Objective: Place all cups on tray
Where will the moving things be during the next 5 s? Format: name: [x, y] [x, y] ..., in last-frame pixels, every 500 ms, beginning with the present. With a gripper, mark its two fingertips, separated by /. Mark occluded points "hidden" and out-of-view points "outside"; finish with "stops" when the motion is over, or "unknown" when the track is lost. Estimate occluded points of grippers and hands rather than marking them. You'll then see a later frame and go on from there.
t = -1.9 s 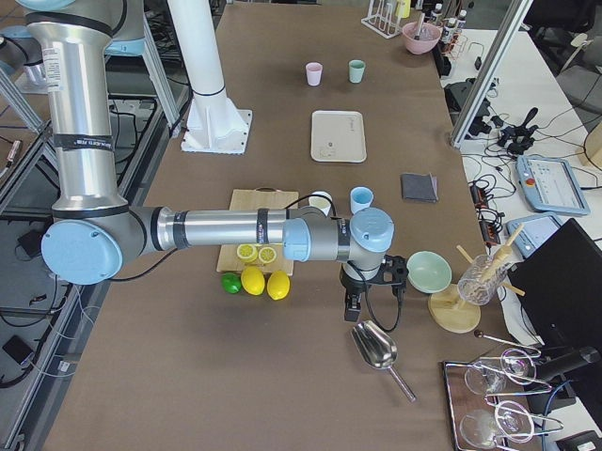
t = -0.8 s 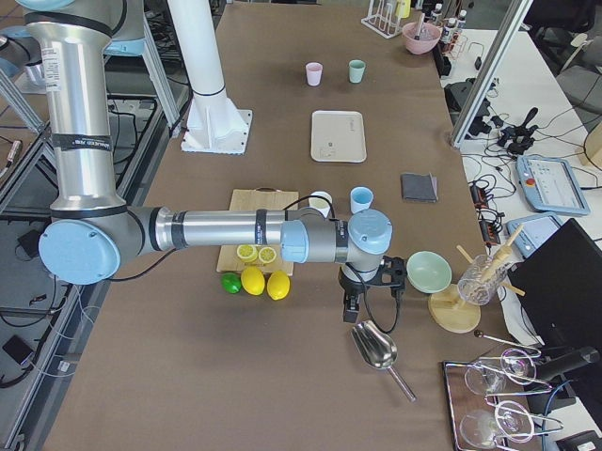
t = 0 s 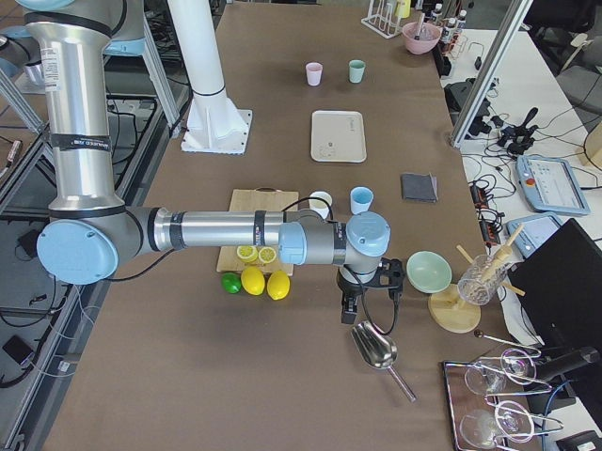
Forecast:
cream cup: [320, 206] [320, 206] [320, 206] [320, 206] [320, 206] [320, 206] [320, 206] [320, 206] [319, 206] [321, 196] [324, 177]
robot's left gripper: outside outside outside outside outside outside/[347, 0] outside/[347, 0] outside/[347, 0] outside/[347, 0] outside [354, 4]/[352, 10]
robot's right gripper: [347, 285]/[345, 317] [345, 281]/[343, 314] [349, 265]/[348, 297] [352, 223]/[351, 251] [341, 190]/[340, 214] [331, 191]/[328, 213] [326, 196]/[323, 218] [321, 201]/[318, 222] [318, 208]/[317, 219] [318, 205]/[318, 206] [324, 181]/[324, 182]

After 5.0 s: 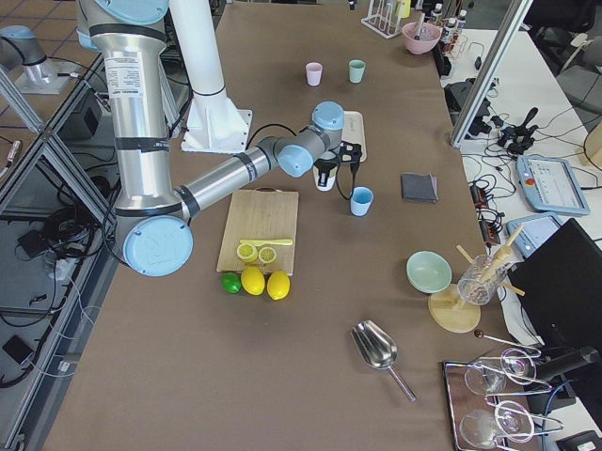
cream cup: [325, 177] [325, 161] [326, 145] [326, 129] [325, 133] [325, 136] stops
robot's left gripper: [354, 5]/[351, 11] [341, 29]/[339, 36] [329, 44]/[327, 52] [326, 47]/[324, 54] [326, 47]/[324, 54] [327, 46]/[325, 54] [327, 47]/[325, 54] [321, 53]/[318, 62] [316, 58]/[313, 65] [313, 63]/[311, 69] [313, 69]/[313, 70]
robot's right gripper: [324, 181]/[324, 182] [329, 158]/[329, 159] [327, 143]/[327, 143] [324, 132]/[324, 133] [324, 136]/[324, 136] [322, 140]/[321, 141] [326, 136]/[323, 143] [335, 122]/[329, 139] [339, 120]/[332, 137] [340, 120]/[333, 137] [345, 121]/[338, 140]

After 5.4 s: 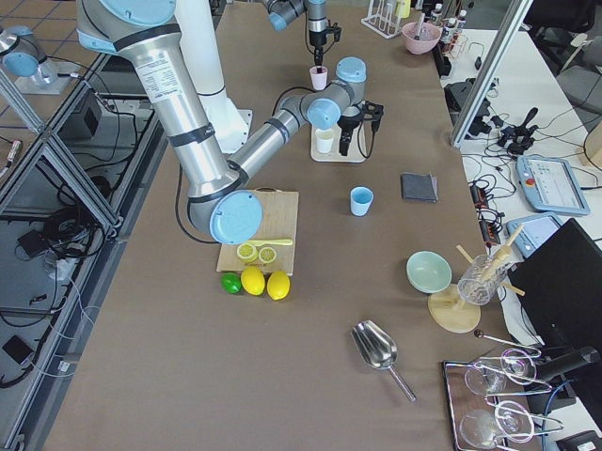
blue cup: [361, 201] [361, 201] [361, 201] [361, 201] [361, 201] [361, 201] [361, 201] [359, 199] [358, 197] [359, 186] [362, 169]
pink cup: [319, 78] [322, 88] [322, 98] [321, 106] [323, 109] [326, 112] stops
robot's left gripper: [319, 72]/[319, 72] [323, 79]/[323, 79] [321, 92]/[321, 92] [320, 101]/[320, 101] [325, 105]/[325, 106] [326, 105]/[326, 107] [326, 97]/[326, 108] [326, 96]/[326, 107] [327, 93]/[327, 104] [328, 93]/[328, 104] [334, 86]/[333, 97]
robot's right gripper: [349, 134]/[344, 154] [362, 158]/[359, 179] [376, 188]/[376, 209] [378, 201]/[378, 223] [376, 200]/[376, 222] [368, 197]/[367, 219] [365, 194]/[365, 215] [364, 200]/[363, 220] [358, 197]/[358, 201] [357, 196]/[357, 196] [364, 172]/[364, 173]

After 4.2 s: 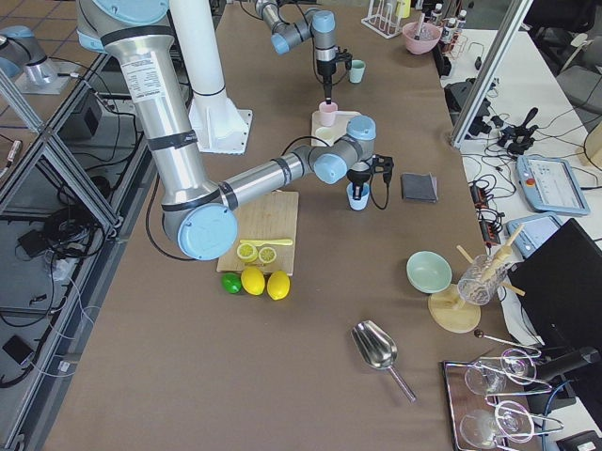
blue cup: [357, 196] [360, 179] [364, 162] [360, 150] [355, 140] [354, 140] stops
robot's left gripper: [328, 93]/[328, 104] [328, 93]/[328, 103] [344, 77]/[341, 87] [375, 37]/[372, 47] [376, 30]/[375, 41] [369, 40]/[367, 50] [359, 50]/[357, 60] [356, 52]/[353, 61] [356, 54]/[354, 63] stops
robot's right gripper: [357, 198]/[357, 199] [360, 189]/[360, 189] [363, 163]/[363, 163] [357, 147]/[357, 148] [352, 140]/[352, 141] [350, 140]/[350, 140] [350, 141]/[349, 142] [350, 142]/[350, 142] [350, 144]/[350, 144] [350, 145]/[350, 146] [353, 134]/[349, 148]

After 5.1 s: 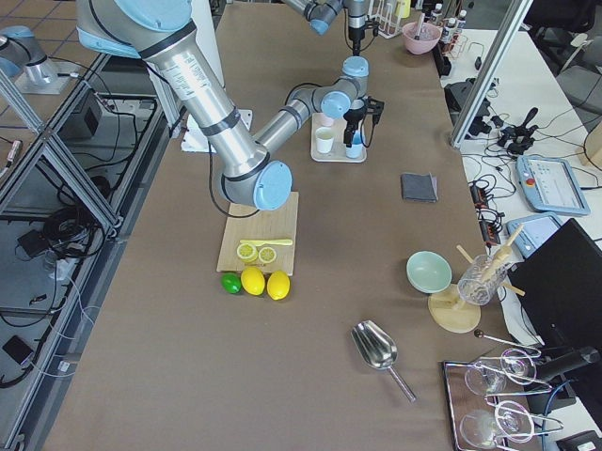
robot's left gripper: [356, 60]/[355, 66] [357, 67]/[357, 68] [362, 63]/[362, 64] [361, 67]/[361, 67] [344, 96]/[344, 96] [346, 106]/[346, 106] [349, 106]/[349, 107] [350, 103]/[350, 108] [357, 76]/[359, 86] [367, 32]/[366, 42] [363, 6]/[361, 16]
robot's right gripper: [354, 131]/[349, 146] [357, 124]/[350, 141] [361, 120]/[353, 137] [360, 123]/[351, 140] [360, 135]/[353, 153] [360, 139]/[353, 157] [360, 139]/[353, 157] [360, 139]/[353, 157] [354, 156]/[349, 175] [341, 196]/[339, 218] [335, 239]/[337, 265]

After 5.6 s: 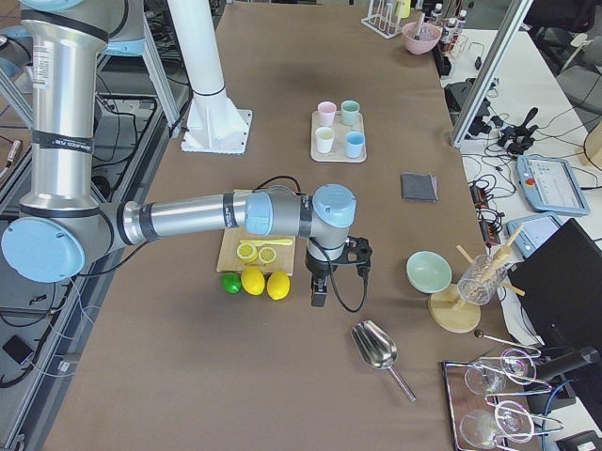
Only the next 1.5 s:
robot's left gripper: outside/[350, 4] outside stops

